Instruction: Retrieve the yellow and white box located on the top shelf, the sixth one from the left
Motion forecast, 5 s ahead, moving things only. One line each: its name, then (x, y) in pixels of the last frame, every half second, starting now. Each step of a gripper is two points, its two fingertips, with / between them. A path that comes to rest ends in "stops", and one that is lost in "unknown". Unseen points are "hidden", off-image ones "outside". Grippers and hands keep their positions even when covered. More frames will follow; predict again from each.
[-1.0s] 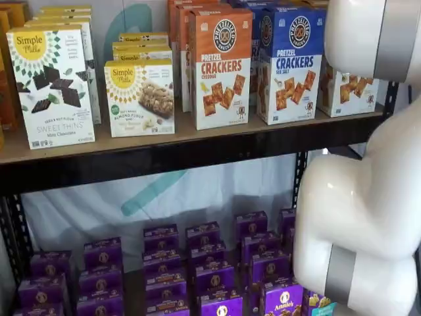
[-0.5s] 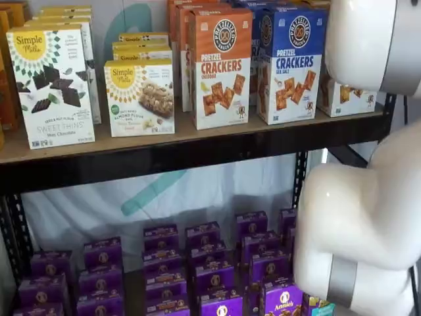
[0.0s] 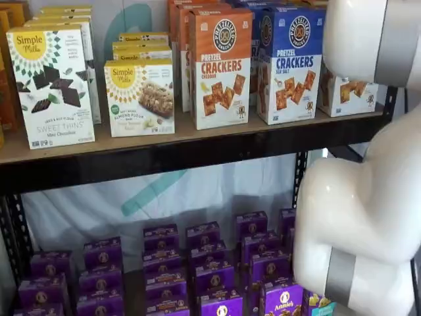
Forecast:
robot gripper: (339, 53)/(399, 51) (335, 41)/(395, 40) (332, 45)/(391, 44) (333, 41)/(392, 41) (335, 37)/(395, 36) (338, 35)/(397, 34) (340, 33)/(396, 33) (341, 33)/(394, 32) (343, 32)/(393, 31) stops

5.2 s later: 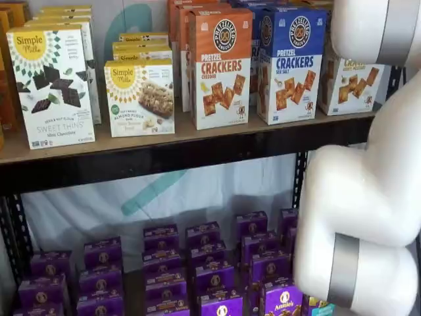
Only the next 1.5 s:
yellow and white pretzel cracker box: (353, 61) (356, 59) (366, 71) (360, 91)
robot gripper: (345, 31)/(392, 30) (345, 32)/(393, 31) (353, 43)/(404, 43) (348, 63)/(402, 63)

